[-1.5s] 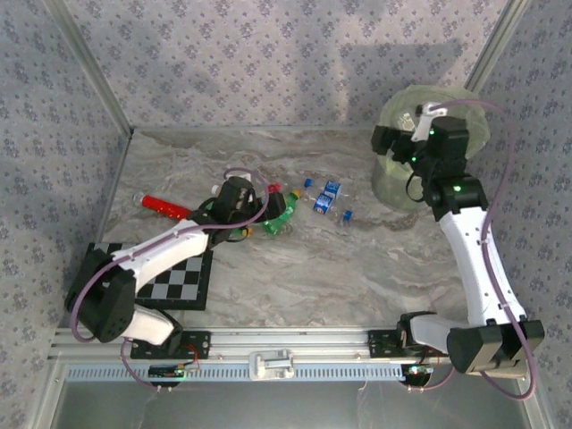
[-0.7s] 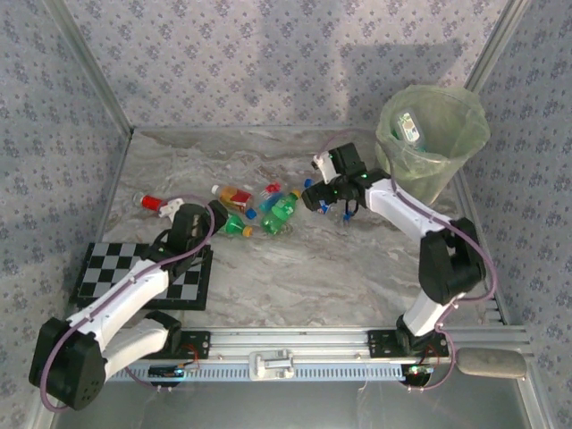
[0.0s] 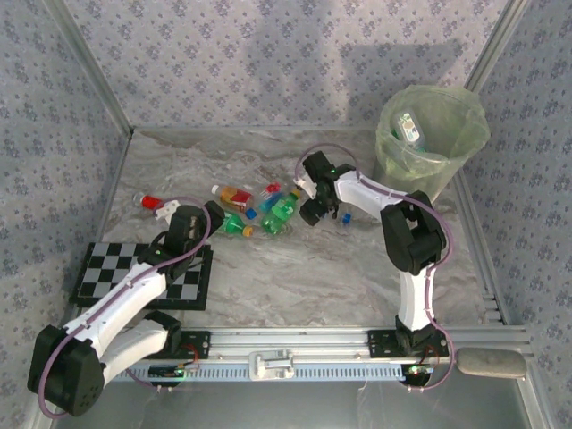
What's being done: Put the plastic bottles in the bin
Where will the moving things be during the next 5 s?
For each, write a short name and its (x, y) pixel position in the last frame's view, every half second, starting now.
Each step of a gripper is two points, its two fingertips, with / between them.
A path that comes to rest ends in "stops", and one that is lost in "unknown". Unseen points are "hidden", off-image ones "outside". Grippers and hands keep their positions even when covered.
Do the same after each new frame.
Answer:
clear water bottle with blue label: (324, 205) (323, 208) (321, 212) (324, 176) (365, 130) (424, 122) (429, 137) stops
robot's left gripper: (190, 229)/(213, 208) (193, 230)/(215, 209) (193, 230)/(216, 209) (201, 230)/(224, 212) (221, 218)/(248, 206) (235, 218)/(263, 210) (237, 217)/(266, 210) (241, 215)/(269, 208) (246, 211)/(275, 207) (264, 206)/(291, 210) (272, 216)/(296, 225)
robot's right gripper: (311, 217)/(329, 200) (312, 222)/(326, 208) (312, 219)/(322, 210) (309, 179)/(319, 170) (360, 123)/(375, 118) (421, 110)/(439, 112) (426, 118)/(453, 126) (414, 107)/(451, 116) (348, 140)/(383, 139) (334, 178)/(365, 177) (334, 183)/(364, 182)

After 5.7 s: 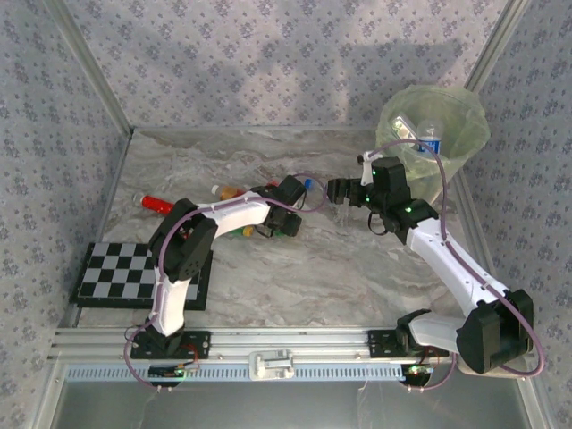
green bottle with yellow cap: (286, 213) (289, 191) (290, 188) (290, 186) (291, 187) (305, 186) (352, 163) (418, 127) (456, 124) (448, 137) (441, 138)
robot's left gripper: (275, 221)/(291, 228) (277, 206)/(294, 211) (288, 201)/(303, 207) (284, 203)/(299, 209) (288, 203)/(302, 210) (281, 199)/(305, 210) (258, 202)/(287, 204) (257, 208)/(286, 207) (257, 210)/(286, 209) (257, 212)/(285, 211) (251, 210)/(280, 208)
robot's right gripper: (332, 185)/(363, 183) (322, 184)/(350, 182) (294, 186)/(312, 183) (283, 188)/(299, 185) (279, 189)/(294, 186) (288, 184)/(299, 183) (338, 155)/(354, 153) (412, 111)/(435, 111) (467, 108)/(491, 114) (453, 124)/(474, 129) (440, 120)/(477, 129)

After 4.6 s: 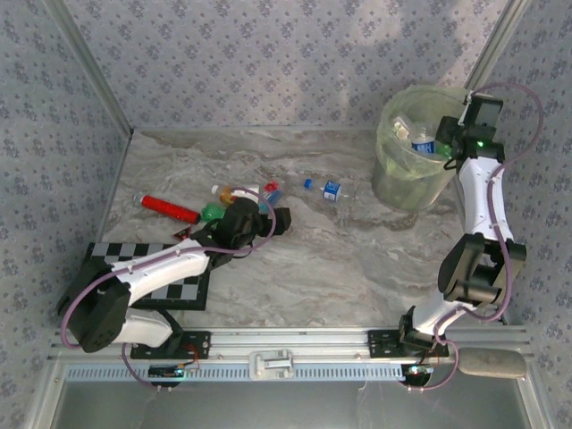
clear bottle with blue cap and label: (331, 189) (331, 189) (331, 189) (331, 189) (331, 189) (331, 189) (331, 191) (330, 188) (329, 143) (376, 114) (424, 114)
robot's left gripper: (256, 212)/(285, 211) (246, 208)/(276, 204) (212, 212)/(240, 200) (192, 218)/(218, 202) (205, 220)/(231, 206) stops
robot's right gripper: (449, 127)/(472, 132) (443, 114)/(482, 123) (392, 106)/(430, 105) (322, 162)/(351, 149) (315, 184)/(338, 166) (320, 205)/(339, 186) (325, 206)/(337, 193) (326, 201)/(334, 192) (322, 157)/(333, 147) (372, 118)/(387, 111) (423, 128)/(439, 125)

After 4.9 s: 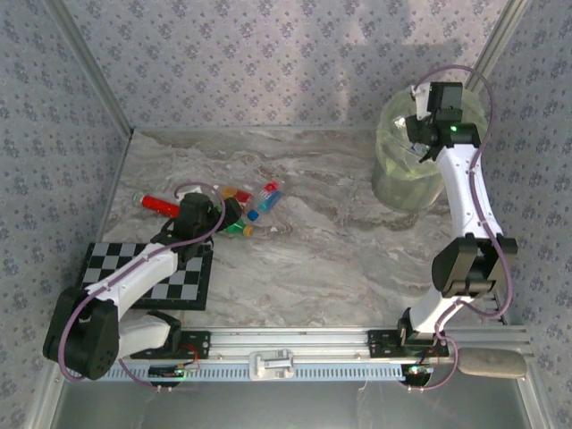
clear bottle with blue cap and label: (424, 114) hidden hidden hidden (439, 137) stops
green bottle with yellow cap: (225, 221) (225, 221) (225, 221) (225, 221) (225, 221) (225, 221) (225, 221) (224, 222) (241, 211) (262, 196) (278, 191)
robot's left gripper: (209, 219)/(234, 205) (209, 219)/(234, 205) (208, 219)/(233, 205) (206, 221)/(230, 206) (211, 235)/(235, 217) (225, 234)/(247, 216) (226, 236)/(242, 221) (226, 234)/(239, 222) (225, 220)/(239, 210) (253, 200)/(268, 198) (283, 206)/(297, 210)
robot's right gripper: (416, 125)/(432, 121) (424, 128)/(451, 124) (414, 114)/(455, 110) (358, 141)/(390, 141) (316, 176)/(344, 170) (315, 178)/(343, 172) (316, 179)/(344, 173) (315, 180)/(344, 174) (313, 183)/(341, 176) (303, 175)/(325, 172) (287, 178)/(302, 177)

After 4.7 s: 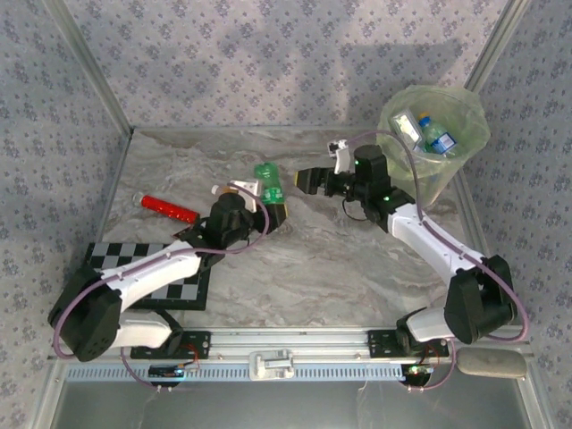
green bottle with yellow cap: (271, 190) (283, 191) (295, 191) (315, 184) (365, 148) (417, 117) (437, 116) (433, 135) stops
robot's left gripper: (269, 204)/(284, 206) (287, 205)/(301, 210) (288, 206)/(303, 212) (273, 197)/(300, 205) (235, 209)/(263, 202) (220, 227)/(246, 212) (224, 230)/(249, 215) (224, 229)/(249, 215) (224, 224)/(251, 212) (244, 200)/(273, 197) (253, 185)/(280, 191)
robot's right gripper: (295, 176)/(314, 175) (284, 178)/(296, 179) (281, 180)/(290, 182) (303, 174)/(315, 174) (353, 135)/(369, 133) (417, 99)/(439, 100) (435, 100)/(457, 101) (427, 108)/(466, 111) (424, 101)/(463, 109) (342, 142)/(373, 144) (327, 190)/(356, 192)

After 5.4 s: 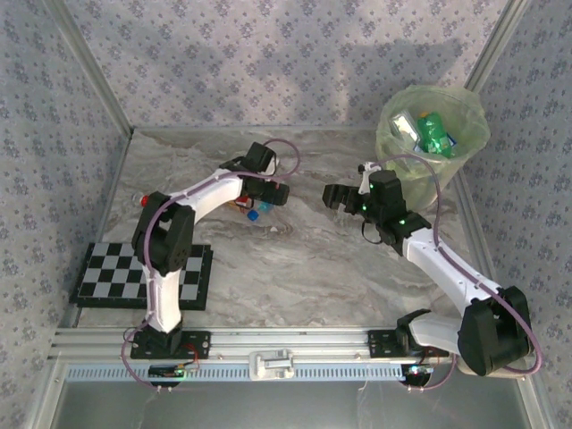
bottle with red and blue label: (266, 199) (272, 201) (272, 206) (277, 207) (285, 200) (292, 199) (295, 198) (358, 143) (416, 114) hidden hidden
robot's left gripper: (256, 190)/(281, 196) (264, 202)/(286, 208) (268, 208)/(281, 212) (272, 207)/(286, 211) (285, 199)/(298, 204) (290, 201)/(302, 207) (286, 197)/(305, 205) (242, 196)/(268, 193) (242, 214)/(271, 207) (246, 216)/(274, 210) (251, 214)/(278, 208)
robot's right gripper: (327, 190)/(355, 193) (327, 189)/(355, 192) (326, 190)/(353, 193) (318, 181)/(343, 185) (295, 180)/(310, 183) (288, 183)/(299, 184) (295, 181)/(303, 183) (354, 133)/(369, 131) (419, 87)/(438, 85) (457, 93)/(476, 91) (451, 103)/(475, 103)

